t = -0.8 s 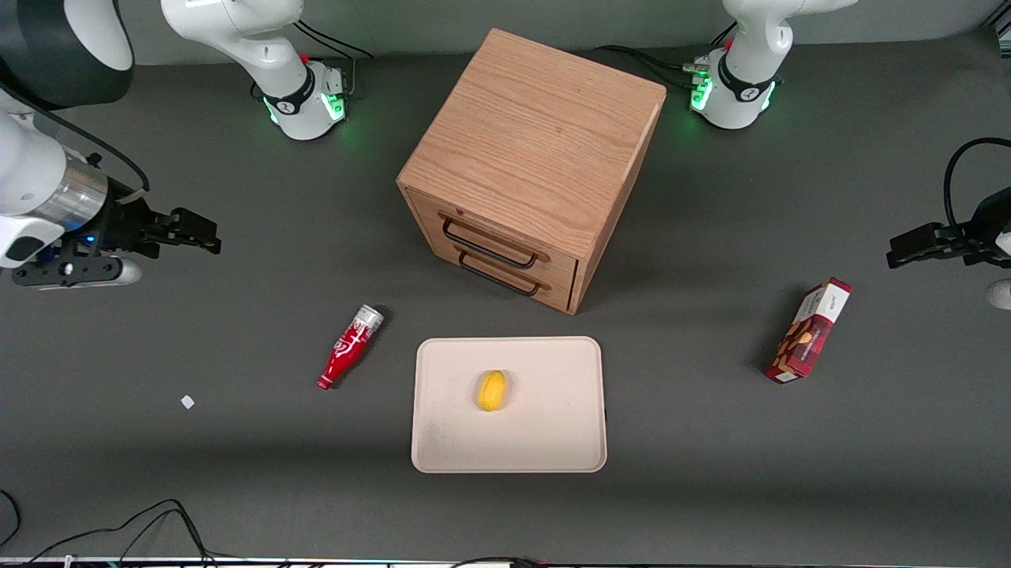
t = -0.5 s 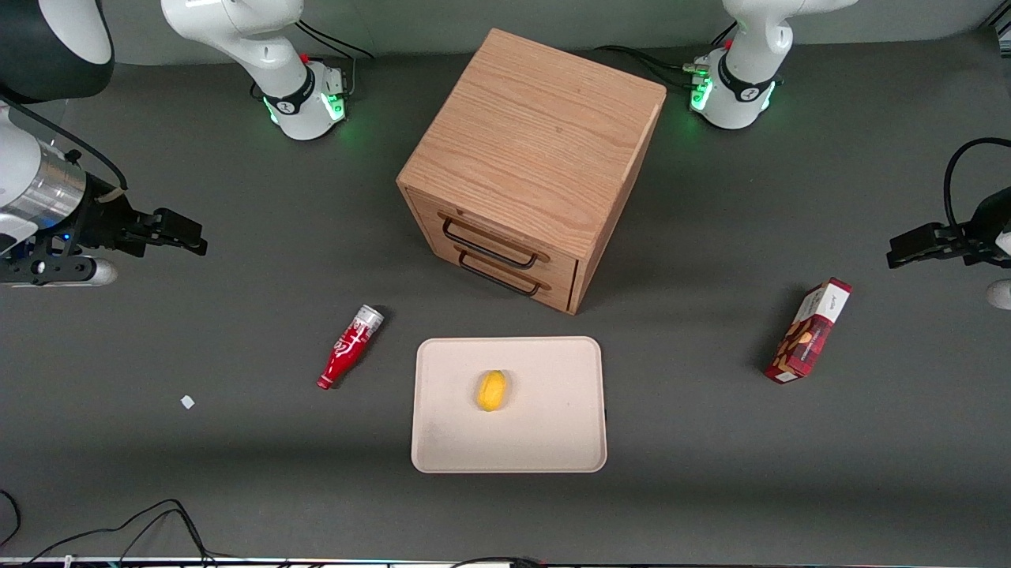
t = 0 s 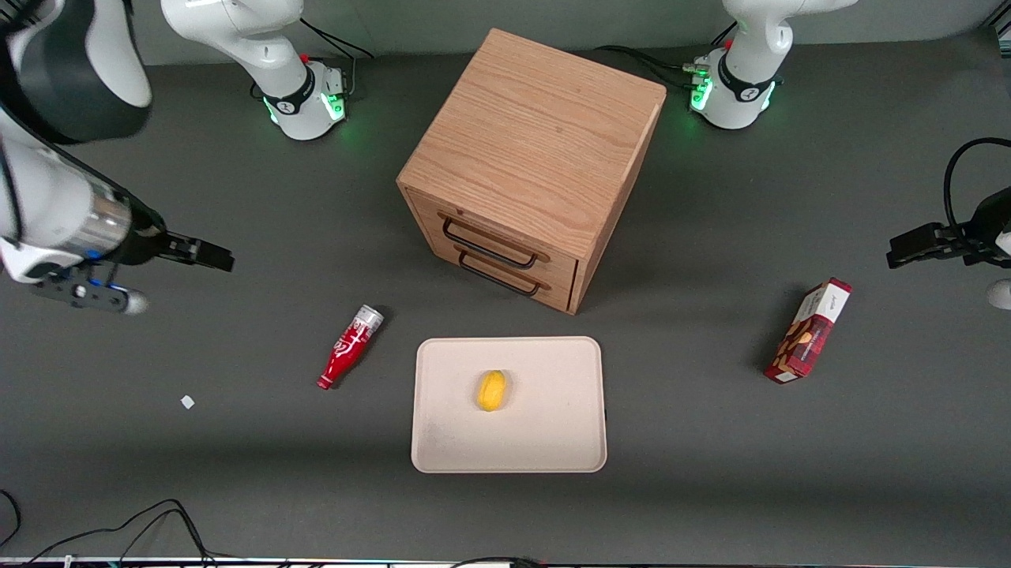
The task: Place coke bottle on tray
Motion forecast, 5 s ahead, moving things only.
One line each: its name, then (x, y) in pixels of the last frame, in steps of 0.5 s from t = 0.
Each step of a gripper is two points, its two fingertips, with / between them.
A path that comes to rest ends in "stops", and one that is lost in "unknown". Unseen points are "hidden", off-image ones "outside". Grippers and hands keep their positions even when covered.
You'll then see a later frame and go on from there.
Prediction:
red coke bottle: (351, 346) (351, 346) (351, 346) (351, 346) (351, 346) (351, 346) (350, 346) (349, 347) (302, 327) (247, 304) (274, 327)
gripper: (180, 255)/(232, 266) (277, 300)/(318, 321) (325, 323)/(360, 345) (342, 329)/(375, 350) (349, 329)/(380, 350) (348, 331)/(378, 351) (353, 337)/(372, 348) (351, 337)/(370, 348) (305, 304)/(328, 316) (237, 279)/(265, 291) (259, 303)/(288, 314)

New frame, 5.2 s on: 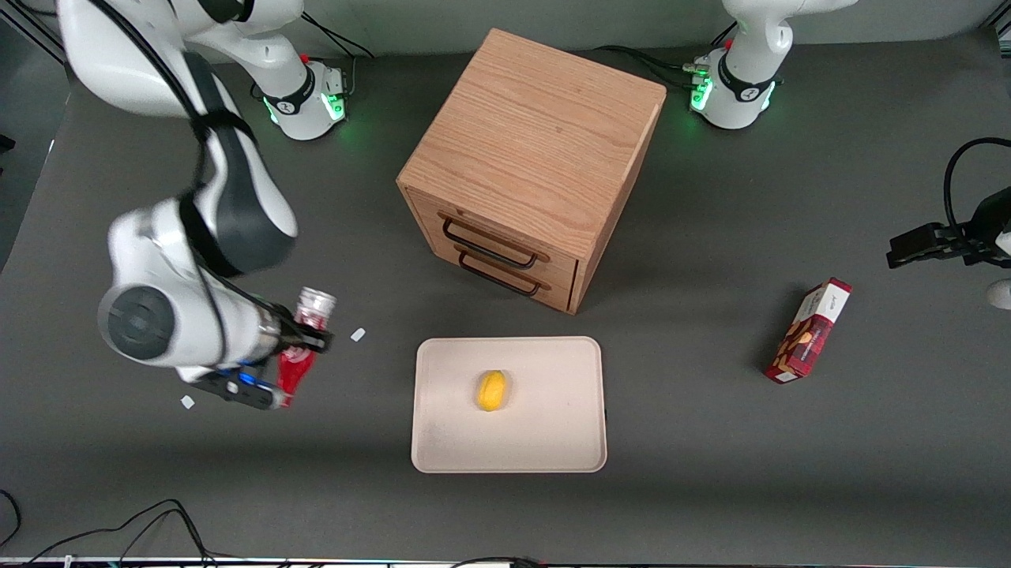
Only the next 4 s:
red coke bottle: (303, 346) (378, 399) (421, 404) stops
gripper: (298, 329)/(326, 338) (371, 385)/(396, 391) (413, 390)/(437, 393) (416, 392)/(441, 393) (412, 395)/(442, 396) (403, 396)/(446, 398) (403, 396)/(446, 398) (382, 384)/(428, 387) (279, 336)/(327, 339)

